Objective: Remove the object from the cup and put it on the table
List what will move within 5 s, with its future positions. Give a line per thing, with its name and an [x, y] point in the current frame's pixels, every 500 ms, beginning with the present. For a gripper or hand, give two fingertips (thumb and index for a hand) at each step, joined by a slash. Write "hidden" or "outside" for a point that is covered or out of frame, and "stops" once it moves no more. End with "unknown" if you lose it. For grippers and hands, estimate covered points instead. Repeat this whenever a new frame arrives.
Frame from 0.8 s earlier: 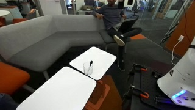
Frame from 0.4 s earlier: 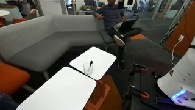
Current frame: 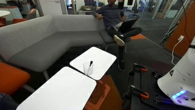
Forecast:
human hand on the right: [122, 18]/[122, 21] [122, 18]/[122, 21] [122, 18]/[122, 21] [122, 16]/[122, 18] [127, 6]/[129, 5] [126, 4]/[128, 3] [125, 2]/[127, 1] [124, 1]/[127, 0] [125, 1]/[127, 0] stops
gripper: [128, 5]/[120, 9] [124, 11]/[117, 15] [103, 26]/[101, 34] [95, 43]/[98, 51] [91, 50]/[96, 56] [91, 49]/[97, 55] [88, 57]/[93, 61] [87, 60]/[90, 62] [86, 63]/[89, 64] [86, 65]/[88, 66] [86, 65]/[89, 67]

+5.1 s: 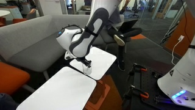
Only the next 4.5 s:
marker with black cap: [88, 68] [89, 68] [89, 68] [90, 63] [88, 57] [79, 57] [72, 65] [69, 72] [69, 76] [69, 79]
gripper: [87, 66]/[90, 67] [89, 66]/[90, 67] [89, 66]/[90, 67] [90, 62]/[91, 63] [88, 55]/[89, 56] [80, 55]/[81, 56] [72, 63]/[73, 64] [69, 71]/[70, 71] [68, 77]/[70, 77] [63, 76]/[71, 75]

